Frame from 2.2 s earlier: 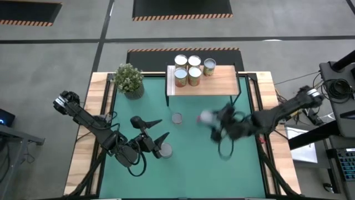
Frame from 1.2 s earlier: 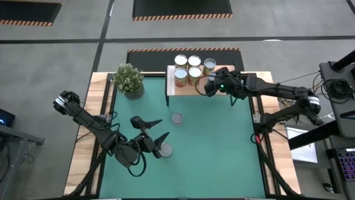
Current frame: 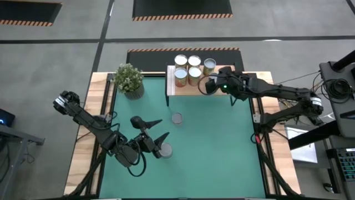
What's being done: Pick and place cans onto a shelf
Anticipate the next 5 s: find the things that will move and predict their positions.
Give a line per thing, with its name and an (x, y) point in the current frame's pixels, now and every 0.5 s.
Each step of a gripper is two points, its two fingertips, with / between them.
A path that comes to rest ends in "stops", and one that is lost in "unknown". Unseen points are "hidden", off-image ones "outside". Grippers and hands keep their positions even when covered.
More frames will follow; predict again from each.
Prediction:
robot's right gripper: (210, 78)/(221, 74) (224, 84)/(233, 79) (223, 85)/(225, 84) (218, 86)/(218, 86) (210, 87)/(210, 87) (219, 78)/(219, 78) (222, 79)/(222, 79) (220, 80)/(220, 80) (217, 83)/(217, 83) (212, 88)/(212, 88) (211, 84)/(211, 84)

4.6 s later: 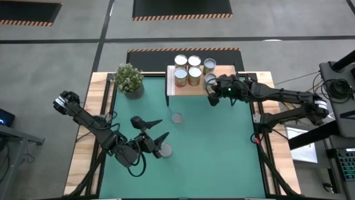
robot's left gripper: (162, 120)/(168, 132) (162, 120)/(168, 132) (162, 120)/(168, 132) (162, 120)/(168, 132) (162, 120)/(168, 132) (162, 120)/(168, 132) (162, 120)/(168, 132) (162, 120)/(169, 132) (168, 134)/(171, 147) (170, 142)/(171, 156) (170, 145)/(171, 158)
robot's right gripper: (212, 87)/(212, 87) (211, 83)/(211, 83) (212, 82)/(212, 82) (220, 81)/(220, 81) (220, 75)/(220, 75) (218, 76)/(218, 76) (214, 89)/(214, 89) (206, 127)/(206, 127) (204, 142)/(204, 142) (210, 138)/(210, 138) (215, 138)/(215, 138)

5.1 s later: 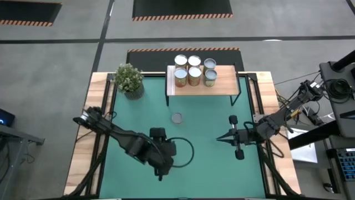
tin can with silver lid: hidden (166, 150) (166, 150) (166, 150) (166, 150) (166, 150) (166, 150) (166, 150) (166, 150) (172, 137) (179, 118)
robot's left gripper: (169, 145)/(170, 158) (168, 146)/(169, 158) (167, 137)/(168, 149) (166, 138)/(169, 150) (165, 141)/(168, 154) (164, 140)/(167, 154) (163, 140)/(166, 156) (164, 142)/(167, 157) (165, 144)/(167, 156) (170, 140)/(172, 153) (176, 112)/(181, 125)
robot's right gripper: (216, 140)/(216, 140) (223, 144)/(223, 144) stops

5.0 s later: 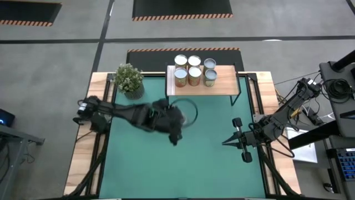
tin can with silver lid: (179, 118) (182, 103) (186, 93) (190, 93) (193, 92) (193, 89) (191, 88) stops
robot's left gripper: (176, 112)/(181, 125) (175, 90)/(182, 100) (178, 86)/(186, 96) (184, 86)/(193, 95) (185, 85)/(193, 93) (186, 82)/(194, 91) (186, 80)/(195, 89) (184, 76)/(194, 85) (193, 86)/(199, 100) (176, 88)/(179, 99) (167, 95)/(169, 102)
robot's right gripper: (222, 144)/(222, 144) (222, 144)/(222, 144) (221, 140)/(221, 140) (221, 139)/(221, 139) (221, 139)/(221, 139) (221, 139)/(221, 139) (221, 139)/(221, 139) (221, 139)/(221, 139) (220, 138)/(220, 138) (212, 122)/(212, 122) (207, 105)/(207, 105)

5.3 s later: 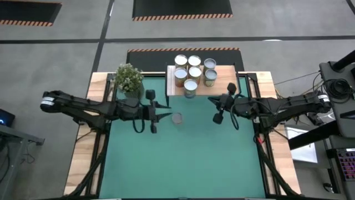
robot's left gripper: (172, 109)/(172, 113) (178, 98)/(178, 98) (181, 92)/(181, 92) (186, 90)/(186, 90) (189, 90)/(189, 90) (189, 89)/(189, 89) (189, 89)/(189, 89) (189, 89)/(189, 89) (182, 91)/(182, 91) (175, 106)/(175, 106) (173, 116)/(173, 116)
robot's right gripper: (208, 98)/(208, 98) (208, 87)/(208, 87) (203, 84)/(203, 84) (203, 84)/(203, 84) (204, 86)/(204, 86) (204, 86)/(204, 86) (204, 86)/(204, 86) (204, 86)/(204, 86) (207, 88)/(207, 88) (202, 107)/(202, 107) (196, 119)/(196, 119)

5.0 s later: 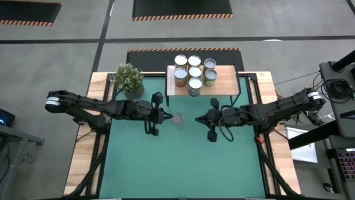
robot's left gripper: (173, 116)/(173, 116) (171, 116)/(171, 116) (172, 116)/(172, 116) (173, 115)/(173, 115) (173, 115)/(173, 115) (168, 107)/(168, 107) (165, 103)/(165, 103) (165, 103)/(165, 103) (165, 103)/(165, 103) (165, 103)/(165, 103) (164, 107)/(164, 107)
robot's right gripper: (196, 119)/(196, 119) (190, 125)/(190, 125) (188, 127)/(188, 127) (182, 123)/(182, 122) (178, 124)/(180, 117) (180, 125)/(184, 115) (180, 126)/(184, 116) (176, 124)/(181, 115) (175, 124)/(180, 115) (174, 124)/(178, 114) (172, 123)/(176, 113)

